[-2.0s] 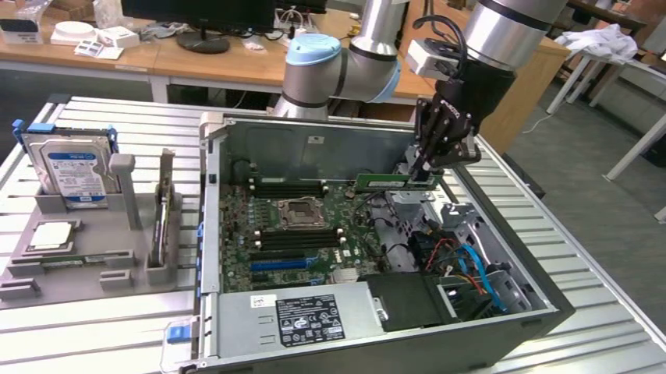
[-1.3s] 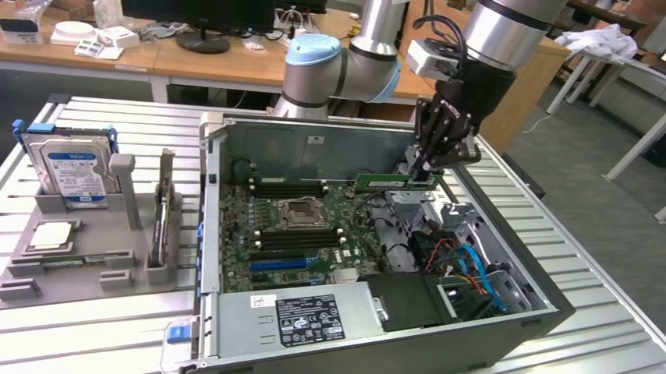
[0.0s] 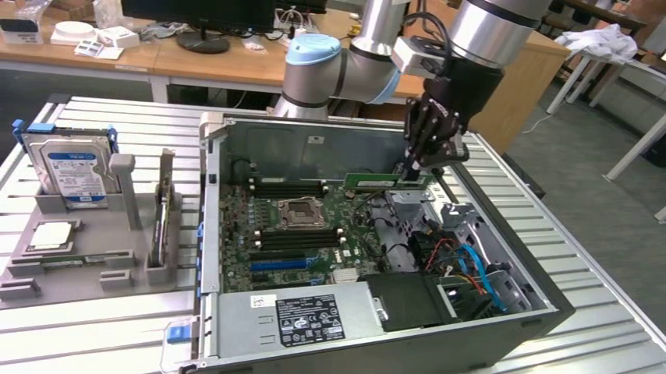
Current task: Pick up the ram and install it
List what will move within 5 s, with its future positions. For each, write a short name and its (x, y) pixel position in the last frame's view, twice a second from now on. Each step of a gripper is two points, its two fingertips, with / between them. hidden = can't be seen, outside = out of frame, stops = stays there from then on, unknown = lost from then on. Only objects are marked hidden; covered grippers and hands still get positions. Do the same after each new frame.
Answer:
green RAM stick: (387, 182) (381, 182) (373, 182) (364, 182) (357, 182) (351, 182) (344, 182) (340, 182) (335, 182) stops
gripper: (407, 176)/(408, 177) (399, 176)/(400, 177) (392, 176)/(393, 177) (385, 176)/(385, 177) (378, 176)/(379, 177) (371, 176)/(372, 177) (366, 176)/(367, 177) (361, 176)/(362, 177) (357, 177)/(357, 177) stops

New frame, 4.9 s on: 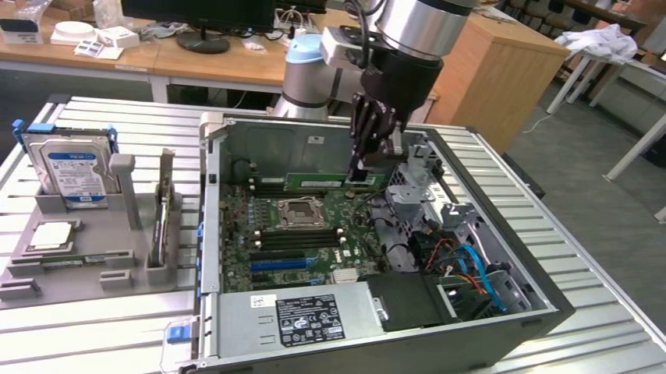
green RAM stick: (332, 182) (331, 179) (329, 176) (328, 174) (327, 172) (326, 170) (325, 168) (323, 167) (322, 166) stops
gripper: (354, 177)/(355, 177) (352, 173)/(352, 174) (350, 171)/(350, 172) (348, 169)/(348, 170) (346, 167)/(347, 168) (345, 166)/(345, 167) (343, 164)/(343, 165) (341, 163)/(341, 163) (340, 161)/(340, 162) stops

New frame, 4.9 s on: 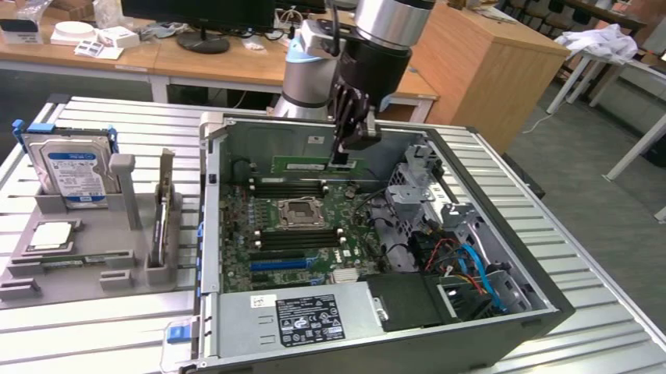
green RAM stick: (318, 165) (317, 164) (316, 165) (315, 168) (314, 171) (314, 173) (314, 176) (313, 177) stops
gripper: (336, 160)/(337, 161) (335, 160)/(335, 160) (335, 160)/(335, 160) (334, 163)/(334, 164) (333, 166)/(333, 167) (332, 169)/(332, 170) (331, 172)/(331, 173) (331, 173)/(331, 174) stops

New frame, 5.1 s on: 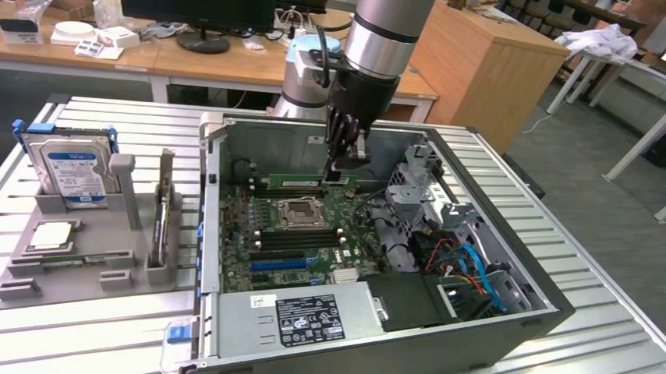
green RAM stick: (312, 182) (312, 182) (312, 183) (311, 186) (311, 189) (310, 191) (310, 194) (309, 196) (308, 199) stops
gripper: (330, 177)/(330, 178) (330, 177)/(330, 178) (329, 179)/(329, 179) (328, 181)/(329, 182) (328, 184)/(328, 185) (327, 187)/(327, 188) (326, 190)/(326, 190) (325, 192)/(326, 193) (325, 195)/(325, 196) stops

